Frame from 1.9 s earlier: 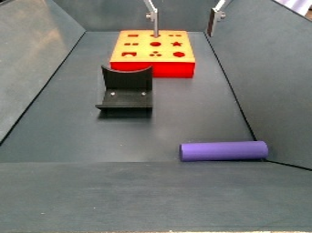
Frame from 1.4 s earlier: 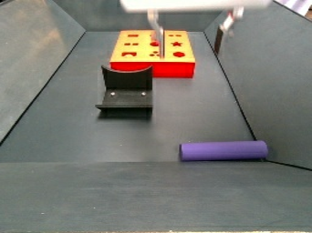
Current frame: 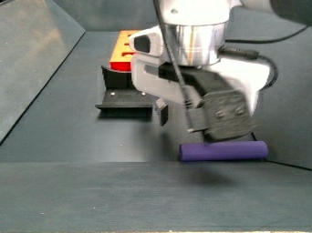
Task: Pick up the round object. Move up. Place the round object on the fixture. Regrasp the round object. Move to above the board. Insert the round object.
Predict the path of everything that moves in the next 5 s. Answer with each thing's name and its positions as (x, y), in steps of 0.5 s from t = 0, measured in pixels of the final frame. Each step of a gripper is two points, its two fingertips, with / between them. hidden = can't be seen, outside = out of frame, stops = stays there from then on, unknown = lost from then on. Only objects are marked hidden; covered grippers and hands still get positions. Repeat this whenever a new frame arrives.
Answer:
purple cylinder: (223, 151) (223, 151) (224, 148) (224, 147) (221, 140) (220, 137) (218, 134) (218, 128) (224, 115) (232, 93) (241, 72)
gripper: (165, 124)/(204, 139) (169, 127)/(204, 149) (175, 130)/(201, 156) (182, 127)/(198, 156) (198, 126)/(208, 157) (201, 134)/(206, 148) (200, 132)/(204, 146) (200, 126)/(204, 140) (204, 113)/(209, 127) (207, 96)/(213, 110) (213, 73)/(220, 86)

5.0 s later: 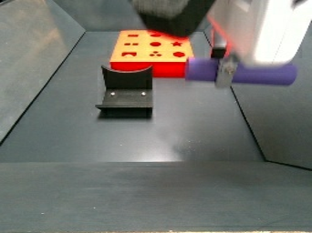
purple cylinder: (241, 72) (229, 47) (188, 30) (169, 30) (152, 29) (138, 26) (127, 28) (128, 44) (128, 64) hidden (126, 73)
gripper: (213, 73)/(220, 86) (202, 49)/(211, 60) (169, 35)/(181, 42) (147, 35)/(162, 41) (137, 32)/(155, 36) (123, 30)/(144, 32) (115, 30)/(135, 29) (117, 46)/(136, 46) (120, 76)/(136, 75) (118, 87)/(134, 87) (107, 83)/(142, 83)

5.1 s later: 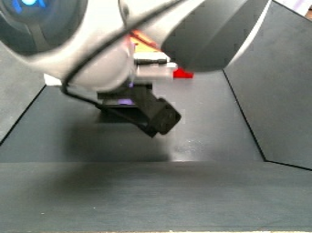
gripper: (106, 79)/(142, 79) (100, 55)/(140, 55) (96, 26)/(137, 25) outside outside outside outside outside outside (107, 26)/(145, 22) (109, 53)/(144, 50)

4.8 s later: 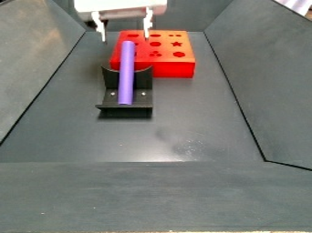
purple cylinder: (126, 73) (127, 73) (126, 58) (124, 30) (122, 6) (123, 0) hidden hidden hidden (175, 0) (161, 1)
gripper: (109, 44)/(145, 41) (117, 62)/(138, 61) (118, 47)/(134, 45) (114, 19)/(133, 17) outside outside outside outside outside outside outside

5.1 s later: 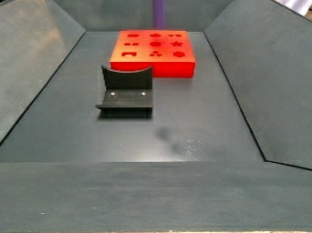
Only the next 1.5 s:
purple cylinder: (158, 1) (153, 16) (154, 19) (155, 21)
gripper: outside outside (146, 3)/(158, 4) (150, 6)/(163, 8)

